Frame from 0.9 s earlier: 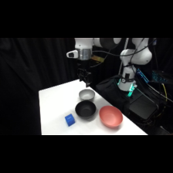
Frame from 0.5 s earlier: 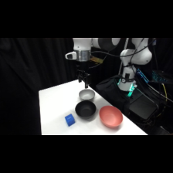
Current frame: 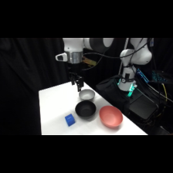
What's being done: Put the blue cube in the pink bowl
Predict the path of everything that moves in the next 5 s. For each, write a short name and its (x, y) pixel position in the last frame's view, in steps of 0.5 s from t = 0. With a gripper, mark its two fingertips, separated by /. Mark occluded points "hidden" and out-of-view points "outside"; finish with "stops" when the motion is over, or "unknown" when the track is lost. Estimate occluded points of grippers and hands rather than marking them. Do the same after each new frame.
blue cube: (70, 120) (70, 120) (70, 120) (70, 120) (70, 120) (70, 121) (69, 119) (69, 111) (69, 102) (77, 98) (91, 98)
gripper: (73, 84)/(79, 91) (67, 92)/(73, 99) (65, 100)/(69, 108) (67, 107)/(71, 116) (68, 112)/(72, 121) (69, 118)/(71, 123) (68, 118)/(70, 122) (69, 109)/(71, 114) (67, 99)/(70, 104) (75, 96)/(78, 100) (89, 96)/(93, 100)

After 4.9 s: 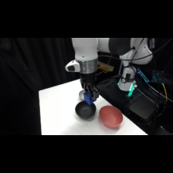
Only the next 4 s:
blue cube: (90, 98) (98, 100) (104, 102) (108, 105) (109, 108) (110, 111) (109, 114) (109, 116) (109, 116)
gripper: (87, 95)/(92, 100) (96, 98)/(101, 102) (101, 100)/(106, 104) (105, 104)/(110, 108) (107, 107)/(112, 111) (108, 110)/(113, 114) (106, 108)/(116, 115) (106, 106)/(116, 114) (104, 100)/(115, 108)

